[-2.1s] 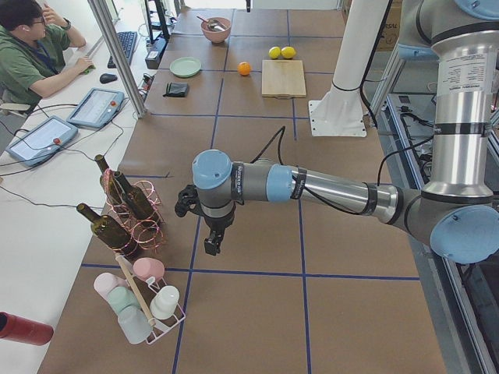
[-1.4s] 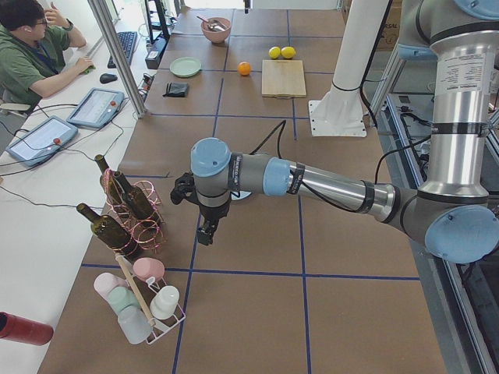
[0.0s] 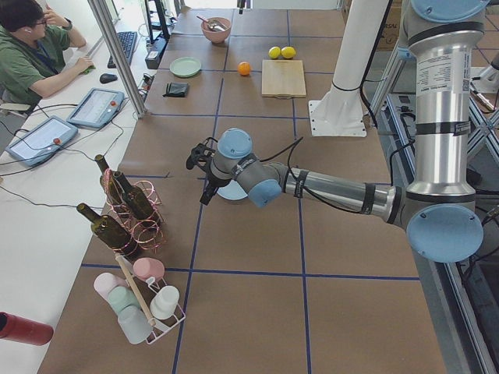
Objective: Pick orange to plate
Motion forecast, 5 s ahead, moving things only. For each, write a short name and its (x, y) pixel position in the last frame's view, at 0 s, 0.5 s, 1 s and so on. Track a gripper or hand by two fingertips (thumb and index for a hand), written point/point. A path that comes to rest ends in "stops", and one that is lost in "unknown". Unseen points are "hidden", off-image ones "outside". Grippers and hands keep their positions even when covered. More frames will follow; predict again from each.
light blue plate: (233, 184) (233, 184) (233, 184) (233, 184) (233, 184) (235, 174) (229, 150) (230, 126) (235, 114) (238, 114) (241, 115)
hand on the left: (43, 17)/(46, 5) (42, 18)/(43, 9) (43, 17)/(45, 7) (44, 16)/(48, 4) (42, 17)/(43, 8) (42, 16)/(40, 7) (42, 16)/(38, 6) outside outside outside (39, 15)/(34, 9)
robot's left gripper: (205, 201)/(218, 182) (220, 203)/(223, 190) (228, 206)/(231, 194) (230, 205)/(232, 196) (229, 203)/(231, 197) (230, 192)/(230, 192) (225, 165)/(225, 164) (227, 130)/(227, 130) (233, 124)/(233, 123) (237, 126)/(237, 126) (235, 128)/(238, 117)

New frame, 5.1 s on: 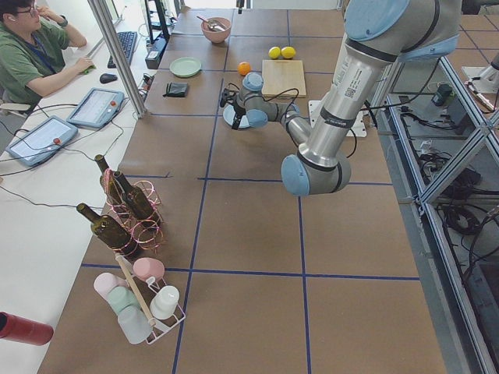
orange: (244, 69) (244, 69) (244, 69) (244, 69) (244, 69) (244, 69) (244, 69) (244, 69) (242, 69) (240, 70) (238, 86)
robot's left gripper: (233, 129)/(237, 116) (218, 139)/(227, 125) (198, 189)/(213, 172) (202, 251)/(219, 228) (222, 271)/(236, 245) (222, 268)/(236, 242) stops
robot's right gripper: (239, 14)/(237, 8) (237, 16)/(233, 10) (236, 28)/(232, 22) (235, 41)/(231, 35) (240, 58)/(238, 49) (244, 66)/(242, 57) (245, 70)/(243, 60) (245, 73)/(243, 62) (245, 75)/(243, 64) (241, 77)/(240, 68) (233, 90)/(233, 81)

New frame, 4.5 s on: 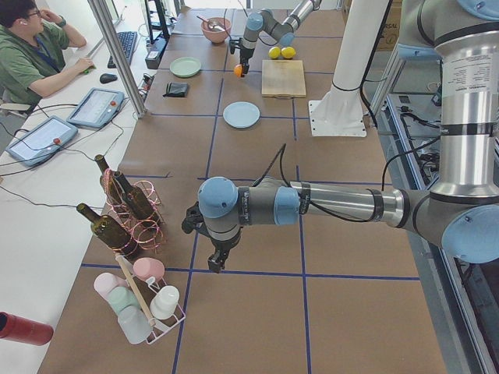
orange: (240, 70) (238, 87) (236, 103) (235, 111) stops
hand on the left: (40, 18)/(35, 12) (46, 12)/(43, 7) (52, 7)/(50, 2) outside outside outside outside (42, 11)/(40, 4) (38, 10)/(34, 4) stops
robot's right gripper: (241, 77)/(240, 69) (233, 90)/(233, 81) (233, 113)/(234, 103) (236, 119)/(237, 108) (237, 118)/(238, 104) (225, 99)/(225, 86) (221, 56)/(216, 47) (232, 26)/(227, 19) (246, 19)/(242, 12) (245, 10)/(243, 3) (247, 10)/(246, 3)

